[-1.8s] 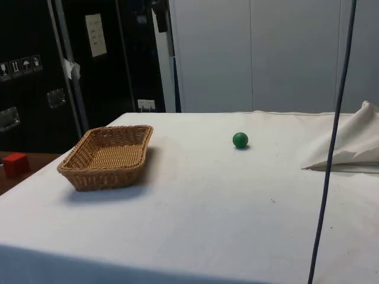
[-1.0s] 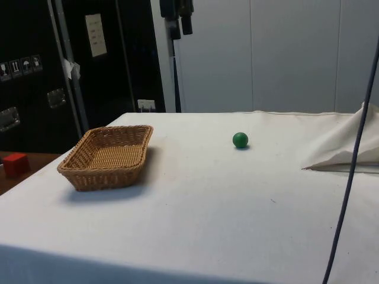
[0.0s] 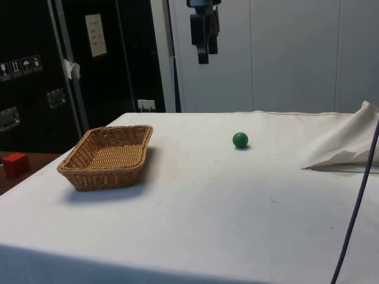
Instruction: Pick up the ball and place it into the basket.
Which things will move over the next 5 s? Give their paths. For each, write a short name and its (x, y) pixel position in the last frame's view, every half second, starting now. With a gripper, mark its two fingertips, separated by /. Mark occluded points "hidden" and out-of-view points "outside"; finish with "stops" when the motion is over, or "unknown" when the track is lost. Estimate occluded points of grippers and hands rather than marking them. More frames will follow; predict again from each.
black robot gripper: (204, 63)/(213, 53) (214, 76)/(223, 66) (224, 89)/(232, 79) (234, 102)/(241, 91) (240, 115)/(247, 104) (241, 125)/(248, 111) (236, 132)/(244, 116) (236, 134)/(243, 118) (236, 134)/(243, 119) (237, 137)/(244, 123) (237, 139)/(244, 127)

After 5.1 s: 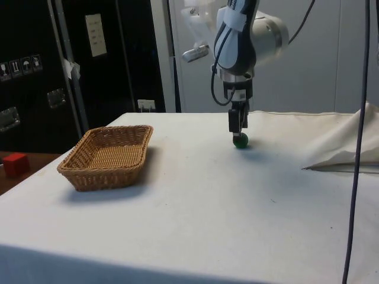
green ball: (240, 140) (240, 139) (237, 135) (226, 125) (213, 114) (197, 108) (183, 103) (167, 102) (148, 106) (128, 115) (114, 135)
black robot gripper: (237, 140)/(244, 127) (239, 142)/(243, 132) (237, 139)/(240, 131) (226, 128)/(229, 122) (212, 117)/(215, 111) (197, 110)/(200, 105) (181, 105)/(185, 100) (165, 104)/(170, 99) (145, 108)/(151, 102) (125, 118)/(132, 112) (111, 139)/(117, 132)

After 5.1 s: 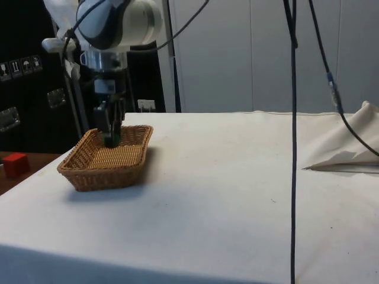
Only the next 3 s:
green ball: (111, 139) (108, 155) (101, 161) (92, 162) (88, 163) stops
black robot gripper: (108, 144)/(115, 136) (104, 151)/(116, 140) (105, 147)/(120, 136) (110, 138)/(125, 128) (117, 128)/(132, 119) (126, 119)/(141, 111) (133, 112)/(149, 104)

